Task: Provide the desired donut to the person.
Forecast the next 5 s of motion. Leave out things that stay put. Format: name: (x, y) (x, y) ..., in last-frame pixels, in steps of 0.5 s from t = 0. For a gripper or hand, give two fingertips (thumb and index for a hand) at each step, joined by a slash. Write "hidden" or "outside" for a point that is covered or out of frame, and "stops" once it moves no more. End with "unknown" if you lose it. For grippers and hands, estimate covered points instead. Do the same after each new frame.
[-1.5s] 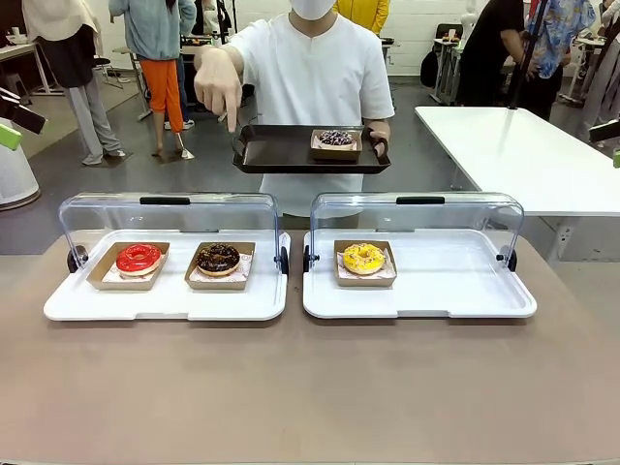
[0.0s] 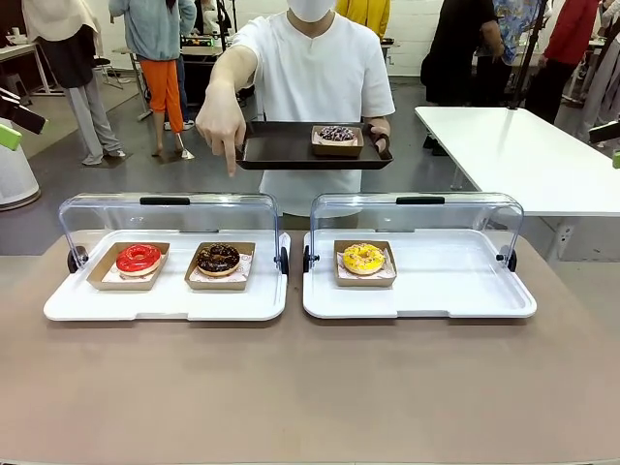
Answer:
hand on the left: (239, 147)/(232, 176) (238, 149)/(230, 179) (237, 151)/(229, 181) (235, 152)/(229, 183) (236, 153)/(230, 184) (236, 154)/(232, 186) (234, 153)/(230, 187) (231, 154)/(229, 188) (228, 154)/(226, 188) (226, 152)/(223, 183) (231, 153)/(228, 183)
robot's left gripper: (19, 144)/(45, 129) (19, 144)/(45, 129) (22, 142)/(48, 127) (96, 168)/(118, 150) (161, 259)/(181, 234) (172, 280)/(190, 254) (172, 280)/(190, 254) (176, 286)/(193, 258) (185, 293)/(199, 265) stops

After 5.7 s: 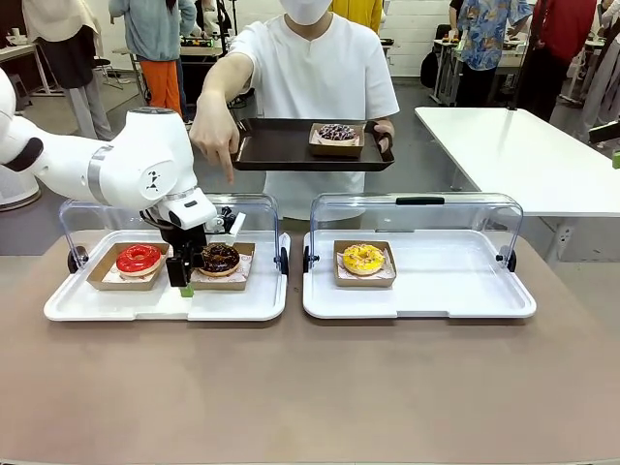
chocolate donut in paper box: (220, 265) (220, 265) (220, 267) (219, 269) (219, 271) (211, 269) (193, 254) (188, 231) (183, 208) (180, 193) (180, 193)
black serving tray: (314, 144) (315, 144) (315, 144) (314, 144) (314, 144) (313, 144) (311, 144) (308, 146) (305, 148) (302, 151) (300, 157)
white-sprinkled donut in paper box: (337, 139) (338, 139) (337, 139) (337, 139) (336, 139) (335, 139) (333, 139) (333, 141) (332, 143) (332, 146) (332, 151)
hand on the left: (233, 152)/(232, 183) (235, 154)/(232, 183) (235, 154)/(233, 183) (235, 153)/(233, 184) (235, 153)/(233, 184) (234, 152)/(232, 182) (232, 144)/(231, 171) (234, 140)/(229, 163) (235, 135)/(228, 154) (233, 134)/(223, 150) (225, 139)/(215, 155)
hand on the right: (375, 129)/(384, 148) (376, 129)/(384, 148) (376, 129)/(383, 149) (375, 129)/(383, 149) (375, 129)/(383, 149) (374, 128)/(383, 148) (372, 128)/(381, 148) (372, 130)/(380, 150) (372, 132)/(380, 152) (374, 135)/(382, 155) (378, 138)/(387, 161)
robot's left gripper: (188, 297)/(200, 270) (186, 304)/(198, 278) (188, 302)/(196, 284) (191, 299)/(193, 294) (192, 296)/(192, 295) (184, 287)/(184, 286) (158, 270)/(158, 270) (146, 221)/(146, 221) (138, 209)/(138, 208) stops

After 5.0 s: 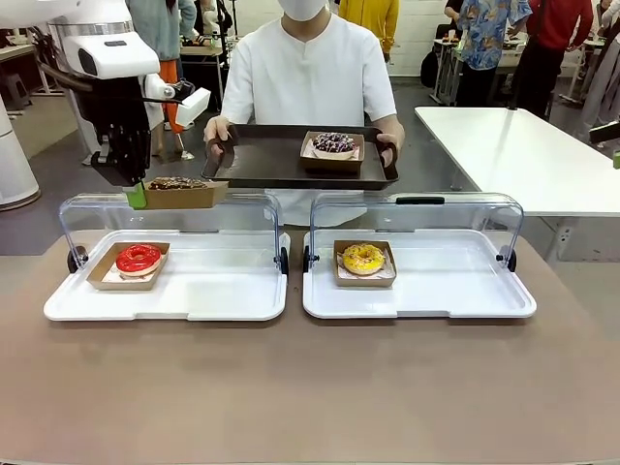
chocolate donut in paper box: (180, 193) (180, 193) (187, 153) (224, 112) (238, 124) (246, 141) (251, 148) (253, 150) stops
hand on the left: (225, 139)/(215, 155) (218, 143)/(207, 160) stops
robot's left gripper: (140, 206)/(140, 206) (140, 206)/(140, 206) (146, 163)/(146, 163) (192, 125)/(192, 125) (212, 132)/(212, 132) (220, 150)/(220, 150) (224, 160)/(224, 160) (221, 164)/(229, 154) (220, 164)/(232, 151) (219, 161)/(233, 146) (199, 140)/(214, 123)

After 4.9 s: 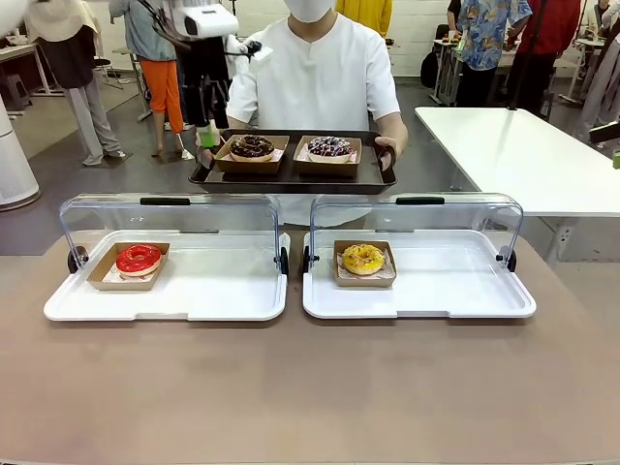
chocolate donut in paper box: (252, 154) (249, 152) (245, 152) (242, 153) (242, 152) (242, 153) (244, 153) (254, 143) (262, 148) (280, 151) (339, 147)
black serving tray: (294, 162) (292, 160) (286, 159) (285, 160) (284, 160) (283, 161) (285, 161) (293, 150) (300, 154) (316, 156) (363, 148)
white-sprinkled donut in paper box: (327, 155) (325, 153) (320, 152) (319, 153) (318, 153) (318, 154) (319, 155) (323, 144) (327, 148) (339, 149) (378, 139)
hand on the left: (215, 142)/(205, 160) (213, 142)/(202, 158) (209, 144)/(197, 158) (206, 144)/(195, 159) (206, 143)/(195, 158) (206, 142)/(196, 158) (210, 142)/(199, 158) (221, 136)/(212, 151) (228, 140)/(221, 155) (247, 145)/(241, 159) (310, 147)/(310, 158)
hand on the right: (376, 140)/(385, 164) (374, 139)/(383, 163) (368, 139)/(377, 160) (365, 139)/(375, 161) (365, 139)/(374, 161) (365, 136)/(374, 163) (364, 132)/(374, 162) (361, 127)/(374, 151) (362, 133)/(375, 154) (366, 137)/(380, 154) (384, 126)/(398, 138)
robot's left gripper: (207, 145)/(222, 129) (155, 158)/(171, 131) (121, 184)/(139, 154) (121, 186)/(140, 157) (121, 186)/(140, 156) (106, 167)/(128, 141) outside/(28, 111) outside/(1, 163) outside/(4, 170) stops

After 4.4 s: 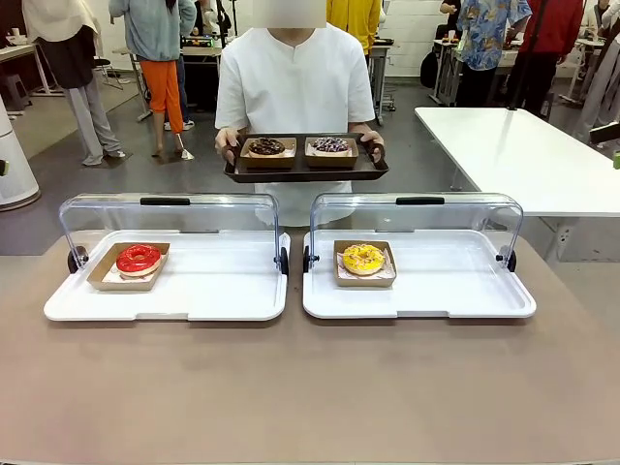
chocolate donut in paper box: (268, 152) (327, 148) (385, 144) (442, 148) (495, 163) (523, 173) stops
black serving tray: (306, 157) (353, 150) (401, 143) (447, 144) (492, 159) (516, 168) stops
white-sprinkled donut in paper box: (331, 151) (370, 141) (409, 132) (447, 132) (483, 146) (503, 155) stops
hand on the left: (234, 144)/(228, 159) (298, 146)/(297, 158) (361, 148)/(365, 157) (426, 156)/(433, 162) (492, 172)/(498, 179) (525, 183)/(532, 192) stops
hand on the right: (362, 139)/(376, 157) (380, 128)/(394, 141) (398, 118)/(413, 125) (421, 118)/(436, 121) (450, 130)/(463, 134) (467, 140)/(480, 144) (470, 142)/(484, 146) stops

